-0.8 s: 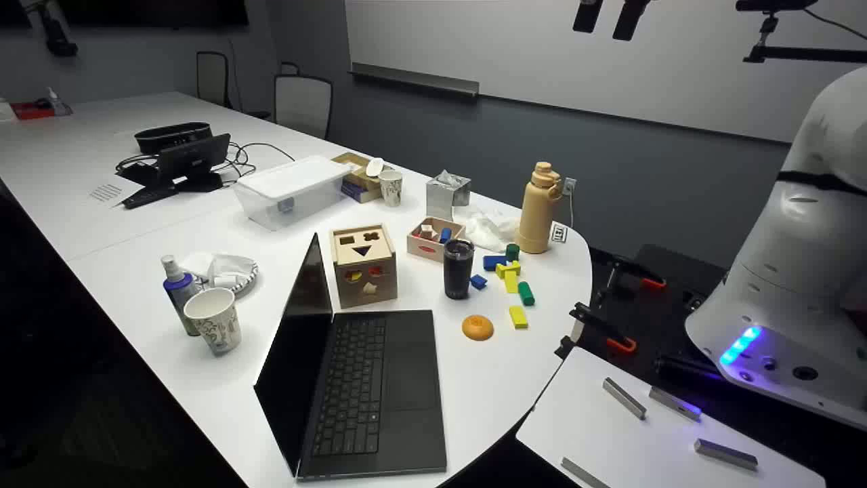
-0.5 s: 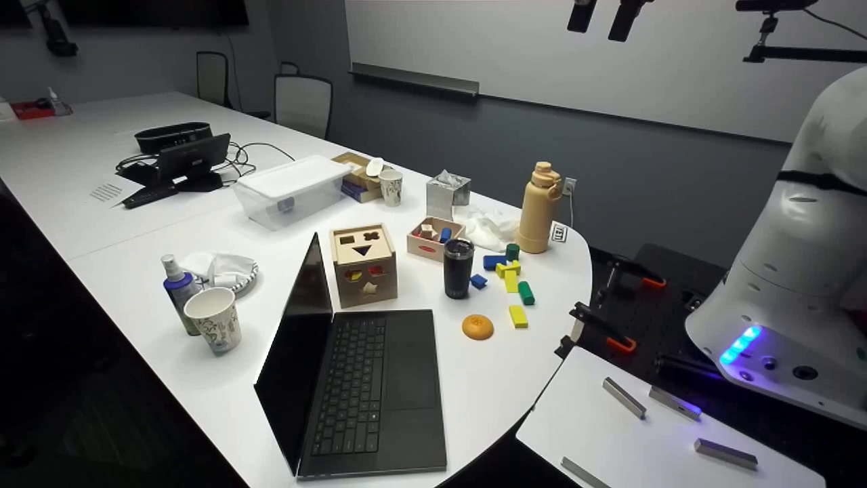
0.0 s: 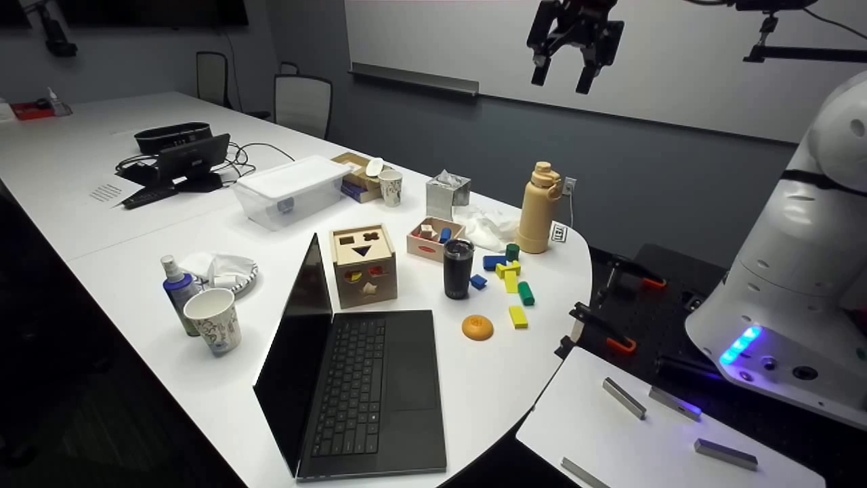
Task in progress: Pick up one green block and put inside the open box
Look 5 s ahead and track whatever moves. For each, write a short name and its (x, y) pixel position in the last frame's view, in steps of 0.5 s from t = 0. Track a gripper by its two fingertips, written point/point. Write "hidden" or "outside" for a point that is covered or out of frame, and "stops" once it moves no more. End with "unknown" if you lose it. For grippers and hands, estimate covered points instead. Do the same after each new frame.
green rectangular block: (526, 293) (526, 293) (526, 293) (526, 293) (526, 293) (526, 293) (526, 293) (518, 283) (490, 248) (461, 211) (450, 187)
gripper: (577, 94)/(537, 86) (564, 172)/(525, 169) (552, 213)/(515, 207) (558, 250)/(522, 242) (551, 272)/(517, 264) (550, 291)/(516, 283) (540, 300)/(519, 295) (533, 299)/(521, 296) (505, 264)/(493, 261) (466, 215)/(455, 212) (453, 190)/(442, 187)

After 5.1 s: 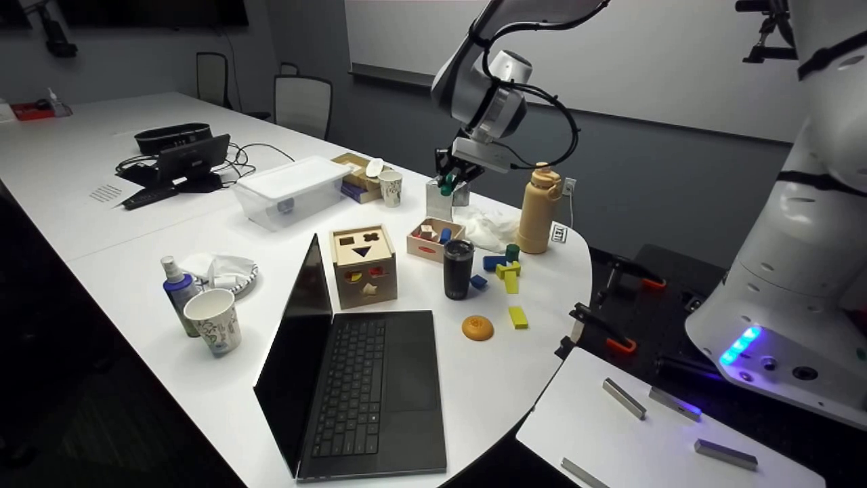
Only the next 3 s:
green rectangular block: (448, 184) (446, 193) (445, 205) (441, 212) (442, 229) stops
gripper: (452, 189)/(441, 186) (450, 197)/(440, 194) (450, 212)/(440, 210) (445, 217)/(435, 215) (445, 222)/(429, 218) (441, 208)/(413, 199) (447, 178)/(417, 165)

